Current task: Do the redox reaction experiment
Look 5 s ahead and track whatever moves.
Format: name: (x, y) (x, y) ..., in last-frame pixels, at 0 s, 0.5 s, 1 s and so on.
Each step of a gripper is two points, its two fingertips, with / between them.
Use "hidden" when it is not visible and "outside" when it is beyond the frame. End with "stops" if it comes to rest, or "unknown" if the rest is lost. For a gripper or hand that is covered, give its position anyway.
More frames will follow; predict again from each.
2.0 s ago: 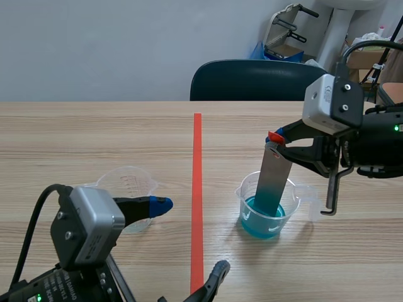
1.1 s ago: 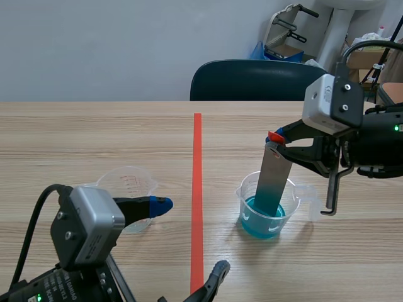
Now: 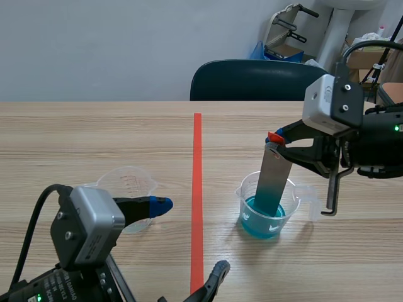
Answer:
metal strip with red tab: (273, 177) (275, 178) (276, 170) (278, 149) (284, 141) (288, 143) stops
robot's right gripper: (271, 145)/(271, 143) (276, 143)/(276, 141) (277, 137)/(276, 135) (278, 109)/(278, 107) (288, 92)/(288, 90) (290, 94)/(290, 93) stops

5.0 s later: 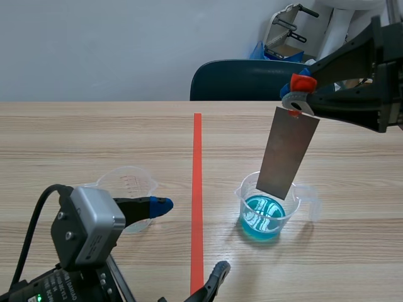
robot's left gripper: (164, 204)/(214, 254) (164, 204)/(214, 254) (164, 204)/(214, 254) (164, 203)/(215, 253) (210, 199)/(210, 199) (233, 188)/(233, 188) (242, 181)/(242, 181) (236, 184)/(236, 184) (191, 188)/(191, 188) (149, 229)/(165, 248) (137, 218)/(182, 270)

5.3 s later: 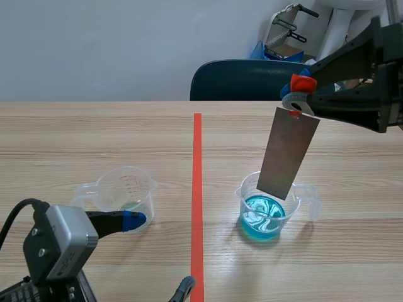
metal strip with red tab: (288, 143) (288, 143) (288, 143) (288, 143) (288, 143) (288, 143) (288, 143) (286, 145) (281, 165) (277, 180) (276, 184)
robot's right gripper: (290, 95)/(290, 93) (290, 95)/(290, 93) (290, 95)/(290, 93) (290, 95)/(290, 93) (290, 95)/(290, 93) (290, 95)/(290, 93) (290, 95)/(290, 93) (289, 97)/(289, 96) (281, 125)/(281, 123) (275, 152)/(275, 151) (275, 152)/(275, 151)

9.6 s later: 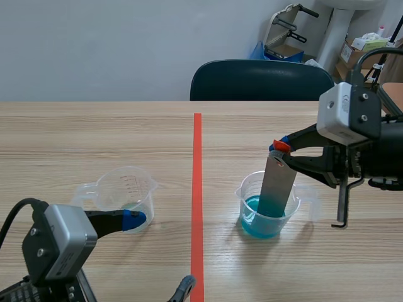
metal strip with red tab: (276, 184) (276, 184) (276, 184) (276, 184) (276, 184) (276, 184) (276, 184) (276, 183) (278, 176) (281, 157) (281, 144)
robot's right gripper: (275, 152)/(275, 151) (275, 152)/(275, 151) (275, 152)/(275, 151) (275, 152)/(275, 151) (275, 152)/(275, 151) (275, 152)/(275, 151) (275, 152)/(275, 151) (275, 152)/(275, 151) (280, 144)/(280, 143) (283, 115)/(283, 113) (288, 95)/(288, 94)

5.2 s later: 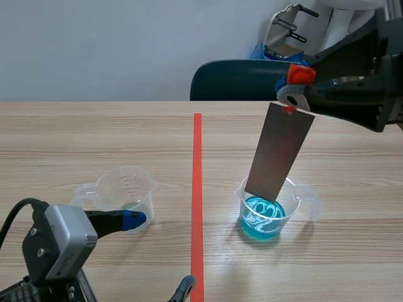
metal strip with red tab: (281, 140) (287, 121) stops
robot's left gripper: (137, 218)/(182, 269) (137, 218)/(182, 269) (137, 218)/(182, 269) (137, 218)/(182, 269) (137, 218)/(182, 269) (137, 218)/(182, 269) (137, 218)/(182, 269) (137, 218)/(182, 269) (137, 218)/(182, 269) (137, 218)/(182, 269) (183, 205)/(187, 209)
robot's right gripper: (286, 87)/(287, 85) (294, 65)/(294, 63) (295, 68)/(295, 66) stops

